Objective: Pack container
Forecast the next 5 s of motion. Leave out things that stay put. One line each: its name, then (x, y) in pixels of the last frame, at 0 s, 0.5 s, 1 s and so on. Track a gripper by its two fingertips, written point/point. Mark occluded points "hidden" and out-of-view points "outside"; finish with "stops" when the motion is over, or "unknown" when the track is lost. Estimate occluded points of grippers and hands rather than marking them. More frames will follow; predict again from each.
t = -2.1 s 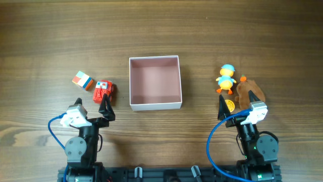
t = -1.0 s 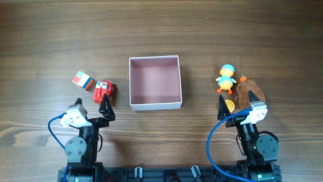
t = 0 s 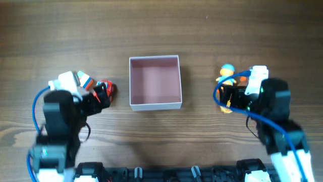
red toy truck: (103, 92) (103, 92) (103, 92) (103, 92) (103, 92) (103, 92) (103, 92) (116, 82) (133, 70) (143, 67) (144, 76)
robot's left gripper: (77, 93)/(104, 85) (88, 95)/(113, 89) (88, 94)/(113, 90) (88, 93)/(113, 90) (87, 93)/(112, 90) (88, 91)/(113, 90) (92, 91)/(113, 91) (97, 93)/(107, 93) (97, 82)/(108, 81) (146, 74)/(156, 74) (135, 71)/(147, 71)
robot's right gripper: (220, 85)/(246, 85) (221, 93)/(248, 96) (222, 96)/(248, 99) (222, 99)/(248, 102) (222, 101)/(249, 104) (222, 102)/(249, 105) (222, 102)/(249, 106) (222, 103)/(249, 106) stops

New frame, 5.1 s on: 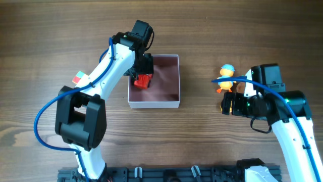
robot's left gripper: (134, 72)/(149, 71) (106, 54)/(136, 52) (68, 87)/(84, 67) (80, 92)/(93, 74) (83, 88)/(90, 78) (84, 88)/(90, 80) (133, 62)/(146, 60) (154, 78)/(165, 78) (145, 74)/(156, 75) (149, 76)/(161, 77) (147, 76)/(163, 77)

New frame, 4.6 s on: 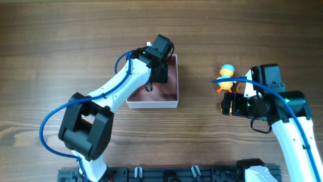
multicolored puzzle cube: hidden hidden hidden (157, 75) (152, 74) (150, 73) stops
robot's left gripper: (148, 76)/(162, 77) (146, 76)/(162, 78) (169, 71)/(170, 71) (166, 74)/(166, 74) (161, 73)/(162, 73) (156, 67)/(165, 68) (92, 66)/(111, 57) (83, 67)/(103, 58) (86, 75)/(105, 66) stops
robot's right gripper: (223, 105)/(249, 109) (223, 105)/(249, 109) (223, 105)/(249, 109) (223, 105)/(249, 109) (223, 105)/(249, 109) (223, 105)/(249, 109) (234, 85)/(264, 89) (216, 98)/(241, 102) (212, 104)/(235, 107) (214, 105)/(233, 108) (217, 106)/(229, 108)

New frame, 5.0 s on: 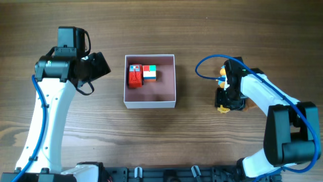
small round yellow toy: (224, 106) (226, 101) hidden hidden hidden hidden (163, 86) stops
yellow duck toy with blue hat: (226, 79) (226, 79) hidden (226, 79) (226, 79) (226, 79) (226, 79) (226, 79) (225, 79) (222, 69) hidden
robot's right gripper: (217, 106)/(229, 108) (220, 99)/(230, 100) (157, 62)/(168, 59) (156, 67)/(167, 67) (159, 65)/(172, 65) (162, 65)/(186, 64) (225, 64)/(252, 71) (212, 80)/(235, 83) (214, 83)/(229, 85) (223, 86)/(223, 87) (171, 63)/(171, 63)

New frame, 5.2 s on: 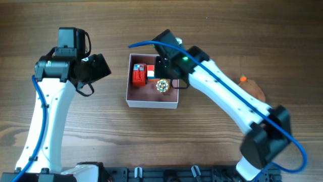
small round yellow toy: (163, 86) (161, 90) (160, 94) (159, 98) (159, 98) (159, 98) (159, 98) (159, 98) (159, 98) hidden hidden
brown plush animal: (250, 94) (250, 94) (250, 94) (250, 94) (250, 94) (250, 94) (211, 85) (170, 74) (153, 84) (153, 90) (152, 92)
robot's left gripper: (87, 78)/(106, 69) (87, 78)/(106, 69) (87, 78)/(106, 69) (87, 78)/(106, 69) (87, 78)/(106, 69) (87, 78)/(106, 69) (87, 78)/(106, 69) (87, 78)/(106, 69) (48, 87)/(62, 70) stops
robot's right gripper: (163, 70)/(163, 70) (162, 77)/(170, 78) (162, 77)/(173, 78) (194, 55)/(218, 56) (258, 80)/(287, 85) (242, 91)/(266, 93) (248, 96)/(253, 96) (178, 69)/(183, 65) (152, 86)/(155, 81) (150, 98)/(156, 84) (143, 89)/(152, 69)

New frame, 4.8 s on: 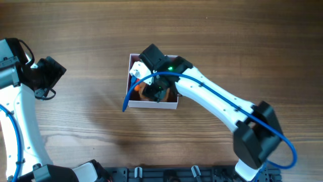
white box with pink interior: (153, 81) (153, 81) (153, 82) (158, 83) stops
red toy truck: (139, 75) (139, 75) (140, 74) (148, 70) (152, 68) (152, 68) (152, 68) (149, 70) (146, 71) (145, 72) (143, 72)
multicolored puzzle cube: hidden hidden hidden hidden hidden hidden (168, 69) (164, 68) (162, 68) (160, 68) (157, 67)
robot's left gripper: (50, 86)/(63, 70) (50, 86)/(63, 69) (50, 86)/(63, 69) (50, 86)/(63, 70) (50, 86)/(63, 69) (76, 74)/(94, 65) (105, 75)/(119, 74) (119, 91)/(134, 92) (119, 93)/(134, 94) (117, 97)/(134, 98) (96, 63)/(121, 59)
robot's right gripper: (147, 95)/(154, 78) (151, 84)/(152, 83) (150, 94)/(150, 94) (150, 106)/(150, 106) (150, 97)/(154, 88) (194, 71)/(194, 71) (195, 88)/(196, 88) (188, 77)/(191, 77) (188, 75)/(192, 75) (186, 71)/(192, 70) (187, 53)/(214, 48)

